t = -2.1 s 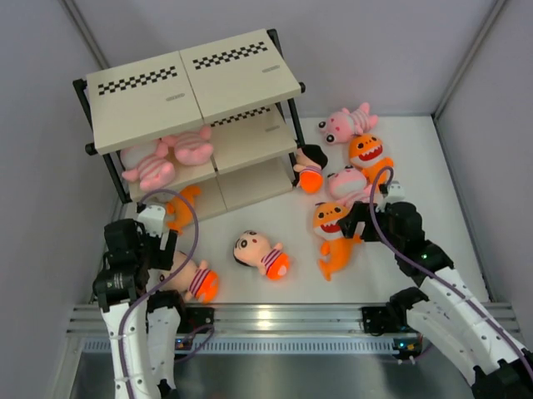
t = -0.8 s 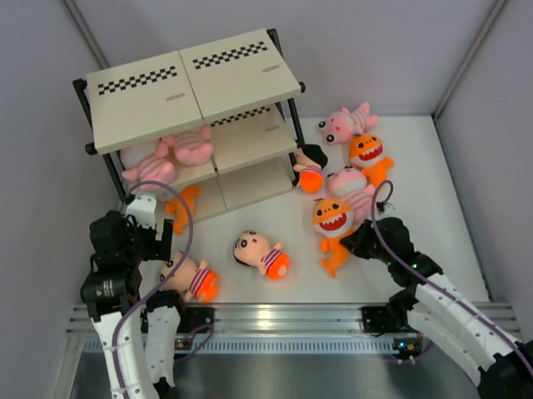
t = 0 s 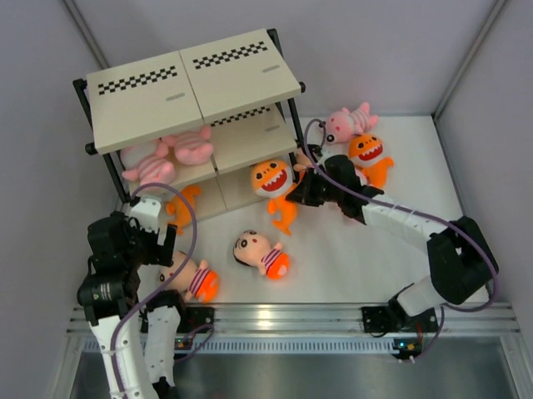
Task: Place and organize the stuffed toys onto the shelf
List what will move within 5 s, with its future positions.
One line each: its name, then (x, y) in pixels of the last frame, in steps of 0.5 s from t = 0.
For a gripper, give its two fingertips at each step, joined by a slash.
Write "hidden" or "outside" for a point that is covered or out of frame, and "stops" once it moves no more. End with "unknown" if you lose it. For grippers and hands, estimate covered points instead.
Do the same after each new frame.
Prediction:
orange shark plush: (276, 192) (276, 187) (277, 186) (276, 183) (276, 179) (265, 173) (257, 176) (258, 168) (264, 170) stops
robot's right gripper: (287, 198)/(288, 198) (283, 189)/(286, 190) (283, 192)/(297, 194) (278, 214)/(290, 215) (280, 203)/(280, 203) (263, 197)/(264, 197) (263, 198)/(264, 198) (262, 185)/(271, 187) (285, 180)/(308, 180) (390, 177)/(405, 190) (377, 182)/(386, 190)

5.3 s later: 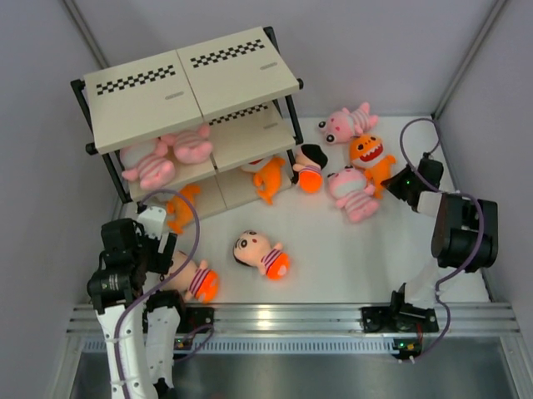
orange shark plush: (372, 162) (355, 145) (285, 197) (228, 207) (216, 197) (213, 193) (219, 185) stops
robot's left gripper: (130, 248)/(164, 256) (119, 259)/(154, 265) (118, 258)/(153, 263) (119, 257)/(154, 263) (117, 256)/(152, 262) (118, 255)/(153, 261) (119, 255)/(154, 261) (118, 255)/(153, 261) (119, 255)/(154, 262) (121, 256)/(155, 263) (121, 259)/(156, 267)
robot's right gripper: (384, 183)/(384, 184) (374, 147)/(375, 147) (288, 212)/(289, 211) (229, 218)/(230, 218) (221, 207)/(221, 207) (224, 207)/(225, 207) (229, 198)/(230, 198) (221, 192)/(234, 197) (227, 197)/(248, 192) (274, 260)/(289, 242) (277, 265)/(278, 264)

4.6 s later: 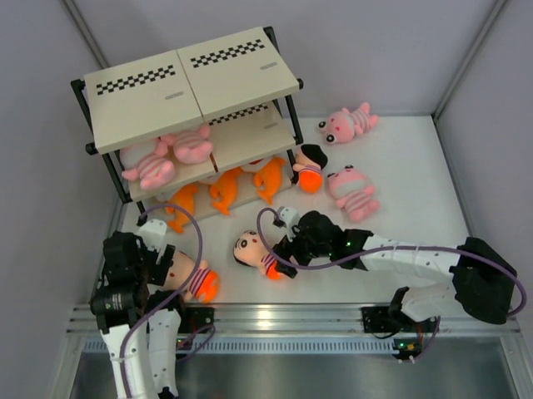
boy doll in orange shorts: (261, 254) (261, 248) (244, 127) (201, 81) (157, 93) (149, 98) (138, 89) (129, 82) (120, 80) (114, 83) (115, 84)
robot's left gripper: (122, 258)/(156, 266) (119, 257)/(154, 265) (106, 211)/(150, 224) (125, 139)/(167, 160) (131, 126)/(168, 147) (146, 136)/(161, 144) (148, 121)/(148, 121) (143, 109)/(143, 109) (123, 113)/(143, 112) (92, 121)/(131, 121) (102, 166)/(143, 169)
robot's right gripper: (276, 268)/(289, 249) (278, 256)/(279, 255) (267, 153)/(268, 152) (216, 113)/(217, 112) (173, 125)/(174, 125) (164, 133)/(165, 133) (161, 122)/(183, 118) (228, 120)/(249, 115) (272, 126)/(294, 124) (286, 136)/(310, 133) (320, 172)/(342, 169)

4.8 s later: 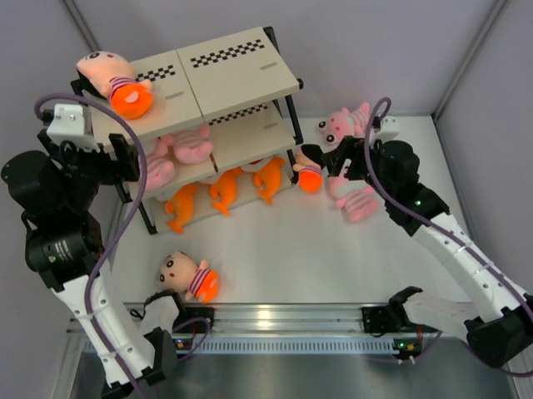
boy doll in orange shorts: (310, 168) (310, 168) (311, 168) (298, 181) (232, 219) (212, 216) (205, 215) (195, 211) (195, 212) (193, 211) (197, 196)
robot's left gripper: (95, 141)/(136, 144) (111, 195)/(150, 200) (134, 203)/(167, 211) (158, 203)/(186, 217) (175, 209)/(201, 233) (186, 207)/(208, 236) (194, 220)/(195, 221) (182, 218)/(183, 219) (182, 220)/(183, 220) (180, 220)/(181, 220) (155, 206)/(180, 219)
robot's right gripper: (324, 154)/(348, 154) (307, 182)/(328, 176) (320, 183)/(321, 183) (314, 203)/(315, 203) (248, 233)/(248, 232) (237, 232)/(236, 231) (236, 235)/(235, 222) (247, 235)/(254, 201) (226, 256)/(228, 221) (221, 224)/(221, 223) (233, 219)/(233, 217)

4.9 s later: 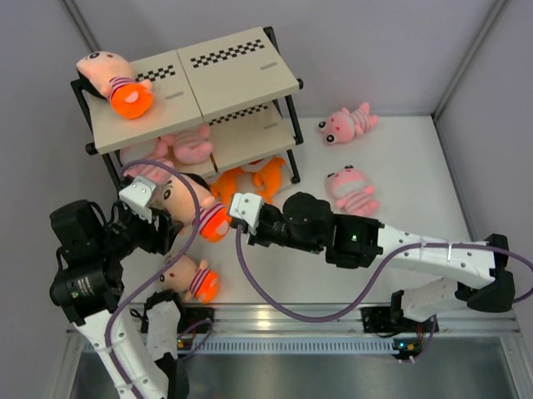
boy doll in orange shorts: (195, 205) (213, 126) (218, 56) (195, 62) (195, 60) (198, 59) stops
boy doll in orange shorts: (188, 277) (188, 277) (188, 277) (188, 277) (188, 277) (188, 277) (188, 277) (188, 277) (189, 277) (186, 264) (185, 245)
robot's left gripper: (160, 210)/(182, 223) (106, 196)/(150, 209) (97, 201)/(141, 211) (97, 203)/(141, 213) (100, 201)/(145, 213) (108, 204)/(149, 215) (138, 245)/(167, 257) (154, 262)/(177, 277) (160, 259)/(179, 276) (174, 264)/(174, 264) (169, 239)/(169, 239)
robot's right gripper: (230, 220)/(230, 219) (250, 183)/(251, 182) (232, 70)/(233, 70) (209, 88)/(209, 88) (217, 87)/(217, 86) (221, 87)/(231, 77) (235, 92)/(251, 74) (254, 136)/(271, 112) (263, 191)/(277, 162) (245, 260)/(247, 235) (221, 266)/(217, 233)

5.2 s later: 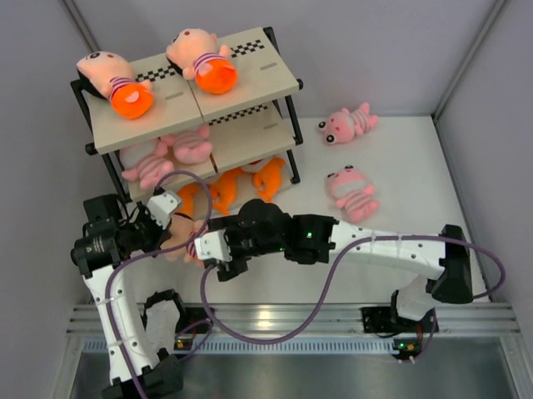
boy doll in orange shorts: (201, 60) (201, 60) (201, 60) (201, 60) (201, 60) (201, 60) (201, 60) (192, 63) (177, 67) (179, 67) (182, 65)
boy doll in orange shorts: (187, 238) (187, 236) (210, 235) (276, 217) (309, 119) (310, 21) (261, 34) (235, 43) (219, 51) (226, 46) (226, 46)
robot's left gripper: (170, 234)/(170, 234) (173, 232)/(173, 232) (164, 222)/(186, 244) (157, 229)/(182, 251) (157, 233)/(182, 254) stops
robot's right gripper: (215, 264)/(208, 234) (215, 257)/(211, 244) (229, 241)/(229, 240) (291, 212)/(291, 211) (342, 101)/(343, 100) (332, 8)/(333, 8) (277, 40)/(278, 39) (252, 58)/(253, 57) (232, 68)/(233, 67) (253, 65)/(254, 64) (250, 68)/(272, 42)

